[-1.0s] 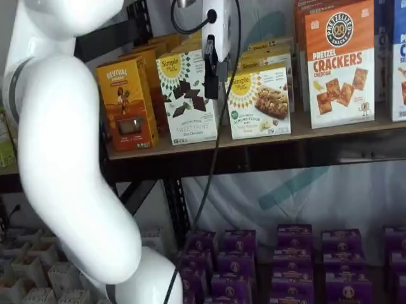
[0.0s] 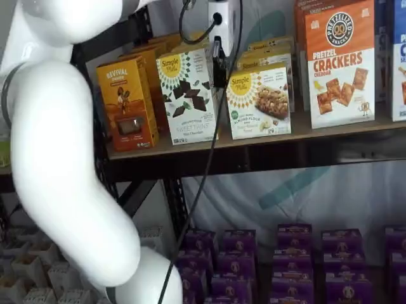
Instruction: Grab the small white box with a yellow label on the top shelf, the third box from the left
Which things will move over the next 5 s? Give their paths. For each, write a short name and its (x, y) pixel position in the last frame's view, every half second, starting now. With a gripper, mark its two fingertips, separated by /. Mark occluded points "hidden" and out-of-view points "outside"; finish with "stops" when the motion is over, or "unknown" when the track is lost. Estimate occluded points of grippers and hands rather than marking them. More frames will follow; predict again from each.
small white almond flour bar box with yellow label: (258, 102) (258, 102) (258, 102) (258, 102) (258, 102) (258, 102) (258, 102) (258, 102) (258, 103) (255, 103) (246, 108)
gripper: (220, 86)/(228, 61) (239, 92)/(244, 69) (245, 93)/(250, 74) (245, 96)/(250, 80) (244, 97)/(249, 82) (245, 97)/(248, 84) (246, 99)/(249, 85) (246, 100)/(249, 89) (246, 101)/(249, 92) (246, 102)/(248, 94) (235, 102)/(237, 95)

